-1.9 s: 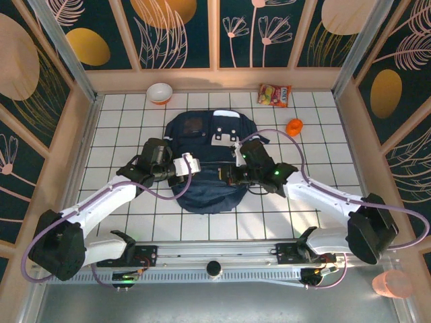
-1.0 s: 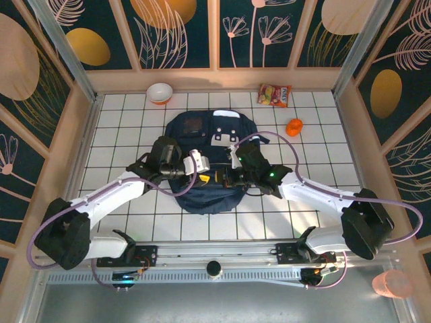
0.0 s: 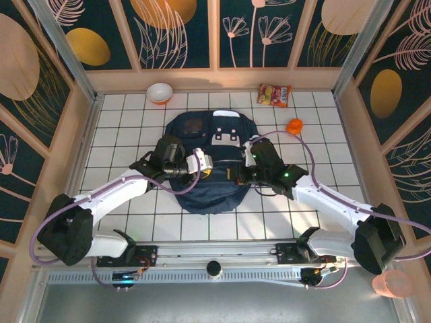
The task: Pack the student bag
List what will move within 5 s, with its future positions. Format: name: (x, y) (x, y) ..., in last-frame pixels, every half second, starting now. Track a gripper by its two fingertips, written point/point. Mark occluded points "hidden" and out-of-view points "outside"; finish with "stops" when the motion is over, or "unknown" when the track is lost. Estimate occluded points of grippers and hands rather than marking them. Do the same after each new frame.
navy blue backpack: (210, 160) (210, 161) (208, 161) (205, 162) (203, 162) (201, 163) (201, 163) (201, 163) (203, 165) stops
robot's left gripper: (209, 170)/(209, 171) (219, 164)/(220, 176) (218, 173)/(218, 173) (208, 173)/(208, 174) (199, 172)/(199, 175) (212, 172)/(213, 183) (214, 175)/(214, 179) (213, 173)/(213, 173) stops
robot's right gripper: (230, 173)/(230, 173) (227, 175)/(228, 175) (228, 175)/(228, 175) (221, 177)/(222, 177) (219, 177)/(219, 177) (219, 177)/(219, 177) (220, 178)/(220, 178) (226, 173)/(226, 173) (236, 166)/(236, 166) (237, 163)/(237, 163) (242, 157)/(246, 157)

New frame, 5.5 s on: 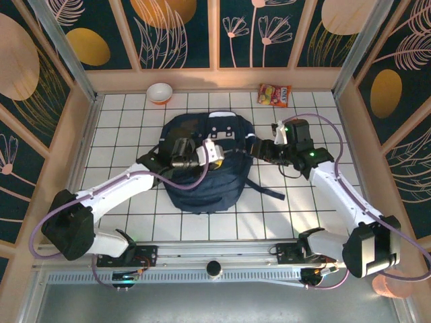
navy blue backpack: (207, 161) (209, 154) (206, 155) (206, 156) (206, 157) (206, 157) (214, 155) (227, 151) stops
robot's left gripper: (221, 160)/(221, 160) (224, 156)/(224, 156) (219, 178)/(218, 189) (182, 118)/(199, 128) (158, 149)/(173, 148) (167, 154)/(174, 152) (186, 148)/(194, 146) (190, 146)/(200, 144) (135, 99)/(160, 93) (105, 139)/(135, 134) (107, 159)/(135, 153)
robot's right gripper: (254, 149)/(262, 152) (267, 144)/(275, 148) (261, 152)/(269, 156) (248, 154)/(258, 159) (241, 153)/(252, 158) (241, 157)/(247, 160) (254, 151)/(260, 154) (263, 147)/(270, 152) (286, 94)/(309, 104) (306, 119)/(333, 127) (299, 149)/(323, 155)

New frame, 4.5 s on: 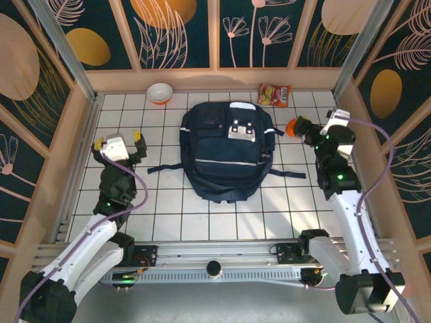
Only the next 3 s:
robot's left gripper: (105, 138)/(135, 133) (107, 159)/(135, 153) (113, 160)/(139, 154) (111, 151)/(136, 147) (114, 146)/(138, 143) stops
robot's right gripper: (306, 118)/(333, 126) (299, 149)/(323, 155) (298, 156)/(321, 162) (296, 149)/(318, 154) (294, 144)/(316, 148) stops

